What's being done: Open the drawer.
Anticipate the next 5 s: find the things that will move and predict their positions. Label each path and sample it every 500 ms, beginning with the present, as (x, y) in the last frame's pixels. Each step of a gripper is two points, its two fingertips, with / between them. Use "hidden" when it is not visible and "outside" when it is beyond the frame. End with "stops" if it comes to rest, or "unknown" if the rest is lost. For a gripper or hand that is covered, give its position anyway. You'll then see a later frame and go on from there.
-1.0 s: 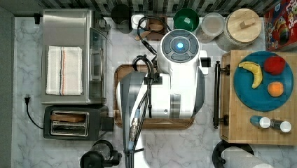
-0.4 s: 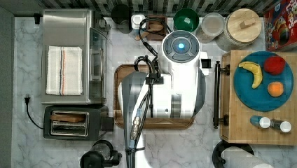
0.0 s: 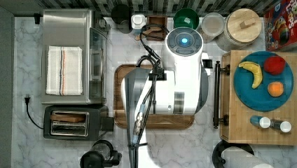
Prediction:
gripper: (182, 89)/(164, 74) (192, 78)/(171, 69) (202, 87)/(181, 82) (209, 90)/(188, 89) (224, 87)/(202, 87) (235, 92)/(213, 91) (231, 92)/(210, 92) (225, 95)/(206, 96) (223, 100)/(203, 100) (222, 101)/(203, 98) (221, 96)/(202, 92)

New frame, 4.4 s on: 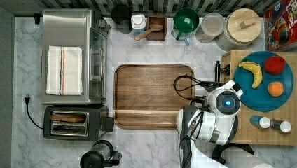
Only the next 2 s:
wooden drawer with black handle: (252, 97) (249, 96) (246, 96) (238, 96) (215, 95)
gripper: (222, 101)/(203, 99) (222, 96)/(203, 93) (220, 95)/(202, 91) (207, 92)/(189, 87) (180, 89)/(162, 86)

